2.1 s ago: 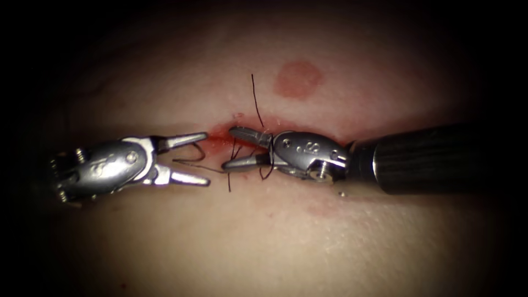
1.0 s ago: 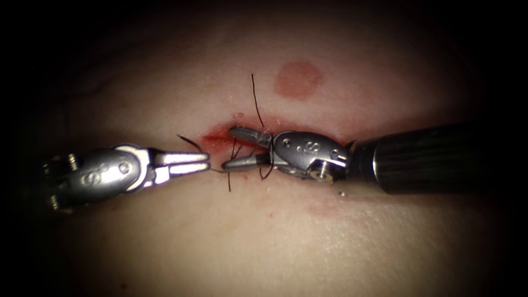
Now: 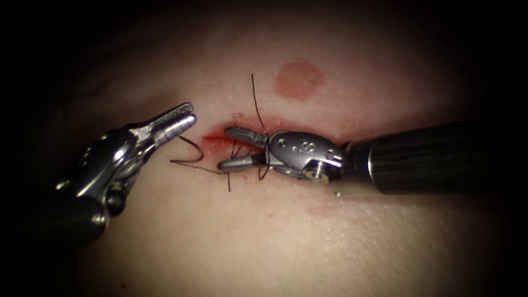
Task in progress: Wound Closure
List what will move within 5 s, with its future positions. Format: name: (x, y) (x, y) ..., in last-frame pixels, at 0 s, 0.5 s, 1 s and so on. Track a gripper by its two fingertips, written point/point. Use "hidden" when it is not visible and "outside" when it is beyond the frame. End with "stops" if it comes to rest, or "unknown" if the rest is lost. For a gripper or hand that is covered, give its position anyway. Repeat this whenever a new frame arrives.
left gripper: (192, 106)/(196, 118) (207, 110)/(217, 157) (210, 149)/(213, 173) (217, 180)/(217, 190) (217, 195)/(216, 200) (206, 173)/(202, 202) (204, 166)/(201, 192) (205, 165)/(203, 179) (205, 164)/(204, 173) (206, 159)/(206, 168) (208, 153)/(208, 163)

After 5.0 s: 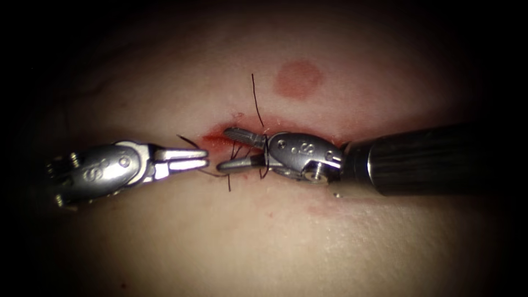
left gripper: (208, 153)/(208, 163) (219, 165)/(220, 174) (227, 134)/(237, 168) (244, 126)/(255, 157) (245, 131)/(258, 160) (214, 124)/(225, 147) (210, 127)/(219, 154) (224, 138)/(232, 173) (218, 134)/(228, 178) (209, 150)/(213, 170) (207, 159)/(208, 171)

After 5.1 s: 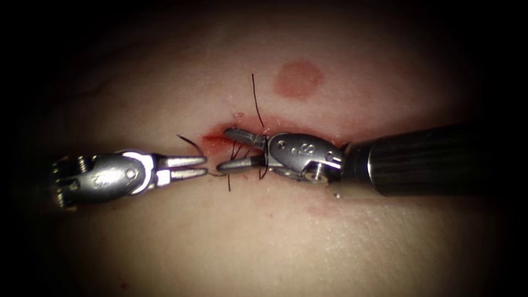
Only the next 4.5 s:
left gripper: (206, 160)/(207, 172) (214, 137)/(220, 181) (209, 147)/(213, 172) (196, 157)/(196, 167) (201, 166)/(201, 174) (203, 176)/(202, 184) (203, 185)/(202, 193) (205, 183)/(204, 191) stops

